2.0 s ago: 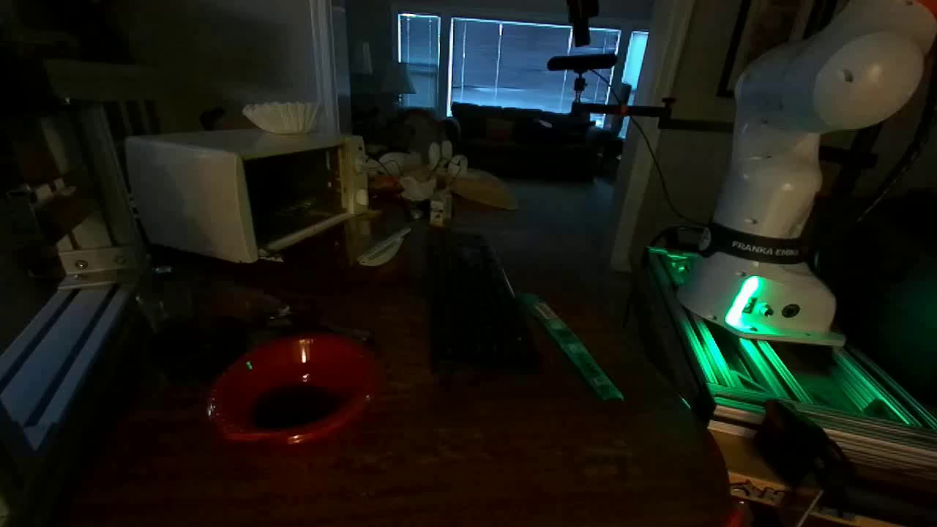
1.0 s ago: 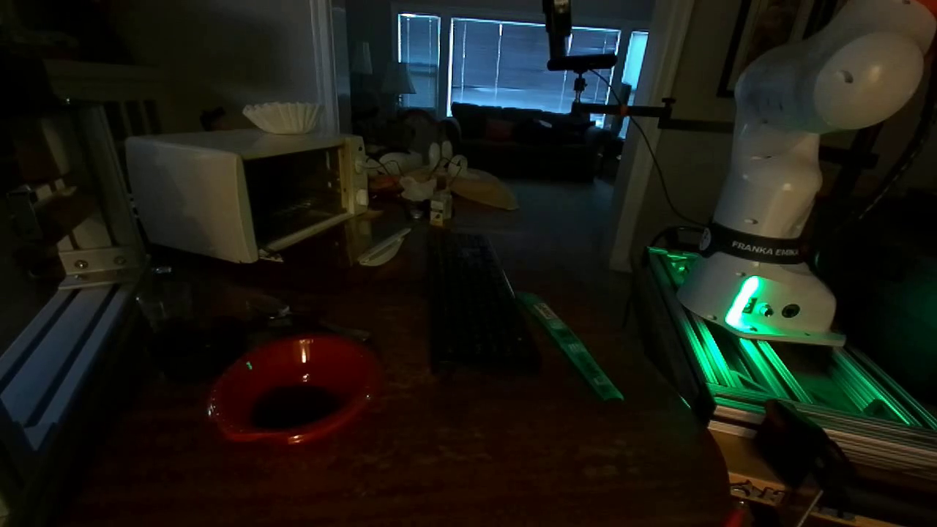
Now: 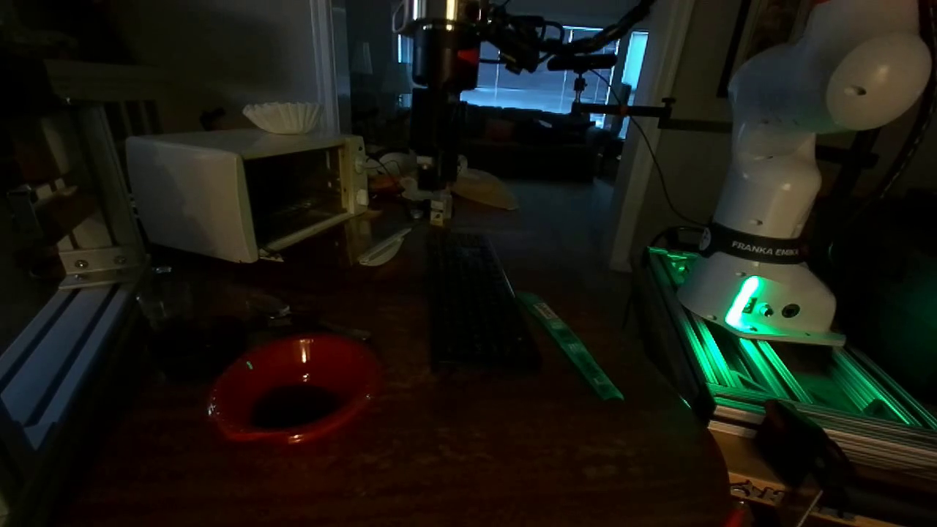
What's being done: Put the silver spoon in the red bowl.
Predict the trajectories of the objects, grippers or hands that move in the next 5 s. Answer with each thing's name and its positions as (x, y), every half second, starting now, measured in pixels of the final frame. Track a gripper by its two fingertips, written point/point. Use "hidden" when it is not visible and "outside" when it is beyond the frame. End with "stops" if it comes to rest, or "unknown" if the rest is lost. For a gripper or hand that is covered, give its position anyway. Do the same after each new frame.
black robot gripper: (427, 189)/(447, 181) (375, 236)/(417, 223) (341, 269)/(395, 249) (306, 289)/(354, 274) (293, 298)/(337, 286) (294, 305)/(335, 291) (288, 317)/(326, 302) (279, 330)/(313, 314) (279, 338)/(313, 322) stops

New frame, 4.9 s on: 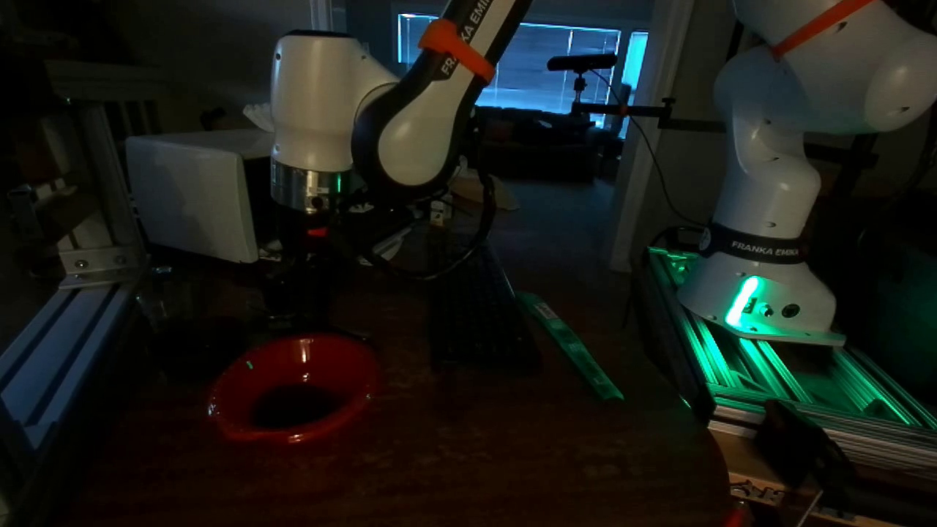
silver spoon: (305, 321) (305, 321) (307, 319) (303, 316) (322, 243) (317, 211) (354, 215) (327, 218) (319, 222) (327, 263) (338, 306)
black robot gripper: (283, 338)/(309, 325) (296, 334)/(305, 329) (301, 326)/(308, 323) (299, 322)/(306, 319) (312, 246)/(321, 243) (315, 214)/(325, 211) (362, 221)/(370, 218) (331, 222)/(340, 220) (324, 226)/(333, 223) (340, 268)/(349, 265) (349, 306)/(358, 303)

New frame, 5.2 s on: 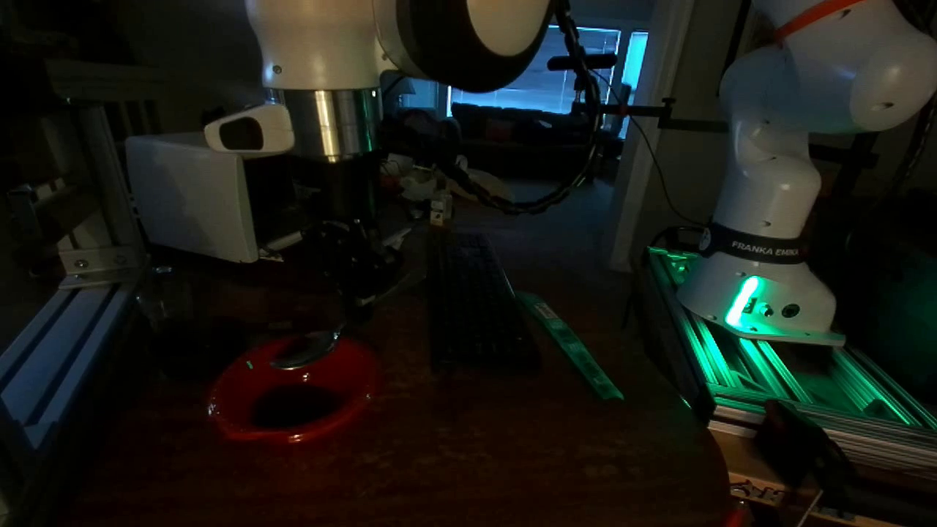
silver spoon: (343, 324) (325, 340) (317, 352) (319, 360) (323, 364) (330, 359) (337, 352) (343, 347) stops
red bowl: (294, 388) (294, 388) (294, 388) (293, 387) (290, 385) (297, 375) (304, 362) (310, 353) stops
black robot gripper: (353, 321)/(362, 318) (340, 333)/(349, 330) (332, 343)/(340, 340) (332, 347)/(341, 344) (335, 348)/(344, 345) (331, 350)/(341, 347) (327, 351)/(338, 350) (321, 353)/(337, 351) (311, 352)/(343, 348) (301, 351)/(350, 346) (311, 304)/(357, 301)

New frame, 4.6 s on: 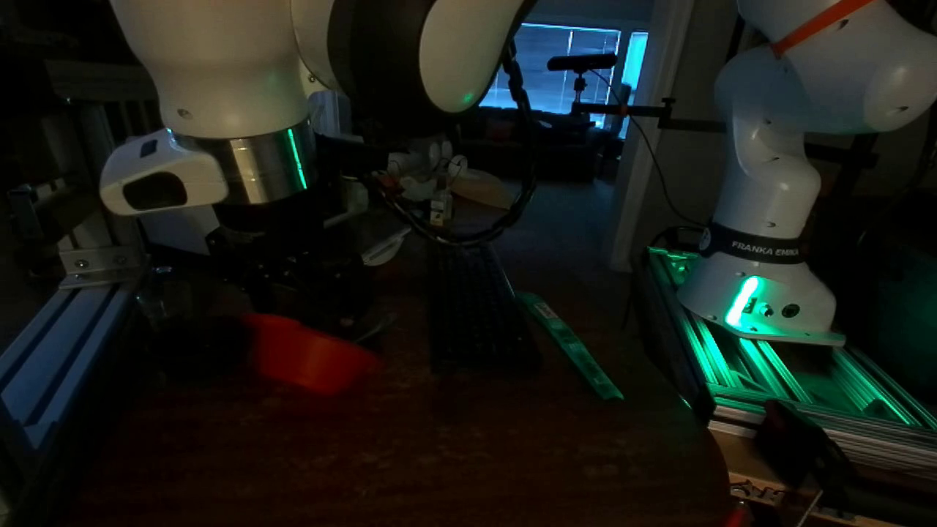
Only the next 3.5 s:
black robot gripper: (299, 351)/(351, 346) (315, 292)/(358, 290) (331, 233)/(364, 234) (347, 176)/(371, 180) (364, 162)/(386, 162) (375, 152)/(395, 149) stops

